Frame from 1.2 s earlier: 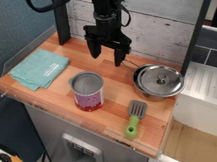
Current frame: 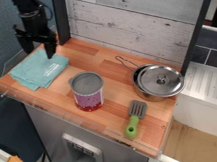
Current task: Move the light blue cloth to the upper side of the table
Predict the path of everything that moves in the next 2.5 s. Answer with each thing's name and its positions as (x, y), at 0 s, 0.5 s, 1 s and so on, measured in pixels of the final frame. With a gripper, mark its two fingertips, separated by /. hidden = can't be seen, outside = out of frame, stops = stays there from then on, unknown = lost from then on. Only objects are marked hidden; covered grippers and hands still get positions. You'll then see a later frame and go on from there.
light blue cloth: (39, 69) (39, 69) (45, 69) (65, 65) (90, 59) (90, 59)
black robot gripper: (29, 53)/(50, 59) (25, 65)/(43, 69) (25, 70)/(44, 75) (47, 66)/(66, 71) (72, 62)/(91, 66) (71, 59)/(91, 62)

